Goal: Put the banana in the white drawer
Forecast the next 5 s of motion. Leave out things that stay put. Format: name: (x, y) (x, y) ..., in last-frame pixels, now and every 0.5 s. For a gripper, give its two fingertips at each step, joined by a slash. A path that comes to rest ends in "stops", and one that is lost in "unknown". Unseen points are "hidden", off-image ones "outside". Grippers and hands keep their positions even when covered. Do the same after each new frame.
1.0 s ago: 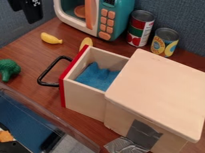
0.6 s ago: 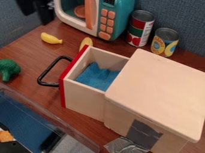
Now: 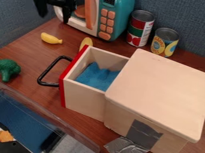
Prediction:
yellow toy banana: (51, 39) (51, 39) (51, 39) (51, 39) (50, 39) (50, 41) (59, 23) (82, 17) (100, 35) (95, 48) (89, 62)
black robot gripper: (43, 17)/(66, 23) (31, 16)/(54, 14) (28, 24)/(48, 17) (33, 37)/(51, 29) (36, 43)/(51, 35) (40, 45)/(50, 40) (53, 23)/(61, 21) (77, 16)/(87, 16) (94, 32)/(107, 34) (90, 44)/(102, 47) (85, 57)/(97, 61)

